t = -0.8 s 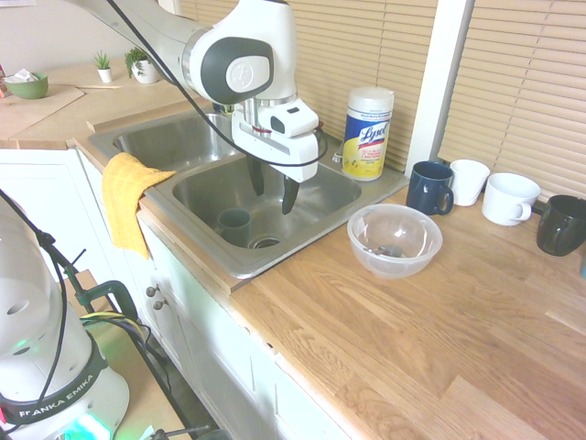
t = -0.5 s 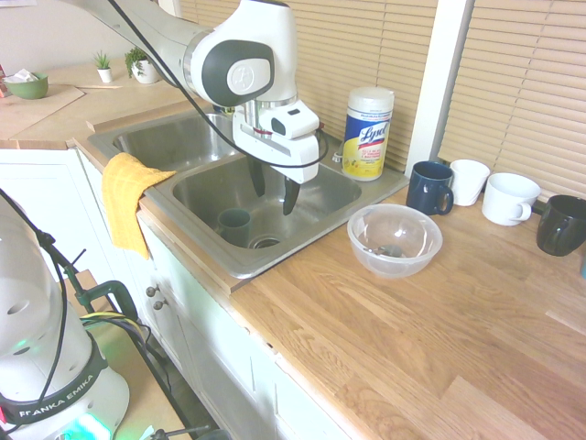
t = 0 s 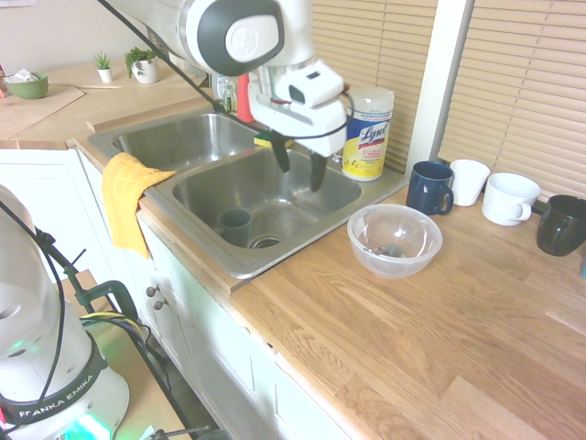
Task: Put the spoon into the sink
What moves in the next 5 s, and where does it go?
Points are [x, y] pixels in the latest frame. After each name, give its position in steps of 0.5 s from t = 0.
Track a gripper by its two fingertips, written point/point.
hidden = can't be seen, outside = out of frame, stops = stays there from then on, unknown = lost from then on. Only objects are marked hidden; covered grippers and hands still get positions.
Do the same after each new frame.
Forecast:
metal spoon: [382, 251] [382, 251] [382, 251] [382, 251] [382, 251] [382, 250] [385, 249] [395, 246] [402, 229] [339, 185] [279, 163]
robot gripper: [286, 171]/[314, 191] [326, 184]/[359, 206] [350, 202]/[385, 226] [365, 224]/[402, 247] [370, 236]/[400, 254] [369, 243]/[388, 255] [372, 247]/[380, 254] [381, 243]/[385, 245] [389, 225]/[393, 227] [324, 181]/[328, 182] [264, 159]/[269, 160]

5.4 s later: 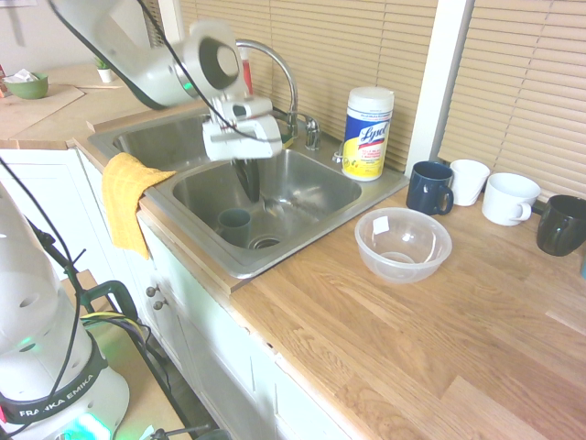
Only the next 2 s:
metal spoon: [263, 203] [269, 225] [274, 242] stops
robot gripper: [252, 201]/[256, 202] [261, 225]/[265, 226] [268, 244]/[273, 244] stops

